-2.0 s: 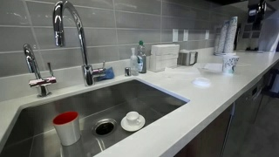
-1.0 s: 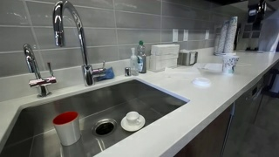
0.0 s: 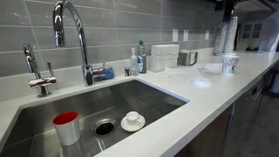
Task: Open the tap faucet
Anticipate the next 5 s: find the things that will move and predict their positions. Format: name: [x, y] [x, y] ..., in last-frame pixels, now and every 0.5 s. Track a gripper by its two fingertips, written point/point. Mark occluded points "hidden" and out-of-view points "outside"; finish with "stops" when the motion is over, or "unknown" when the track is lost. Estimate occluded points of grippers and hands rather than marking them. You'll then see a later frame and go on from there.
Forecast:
gripper: [226, 22]/[220, 12] [168, 18]/[147, 6] [141, 33]/[121, 29] [129, 45]/[111, 45] [128, 44]/[110, 44] [123, 47]/[106, 47] [117, 54]/[102, 55] [110, 60]/[105, 60] [108, 63]/[104, 63] [106, 64]/[105, 64] [103, 63]/[101, 63]

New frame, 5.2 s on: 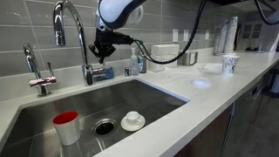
gripper: [102, 63]/[100, 63] [102, 64]/[101, 64] [102, 63]/[101, 63] [103, 63]/[102, 64] [104, 64]/[103, 64] [105, 64]/[104, 64] [105, 64]/[104, 64] [101, 59]/[99, 59] [100, 56]/[99, 56] [106, 53]/[105, 53] [110, 54]/[109, 54]

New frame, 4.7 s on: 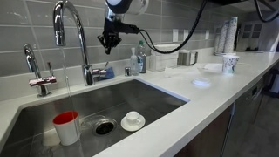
gripper: [108, 54]/[107, 54] [112, 55]/[111, 55] [114, 59]/[113, 59] [114, 63]/[113, 64] [111, 63]/[110, 63] [110, 63]/[109, 63] [107, 62]/[106, 62] [106, 61]/[105, 61] [107, 53]/[105, 53] [129, 35]/[119, 35] [155, 21]/[138, 21]

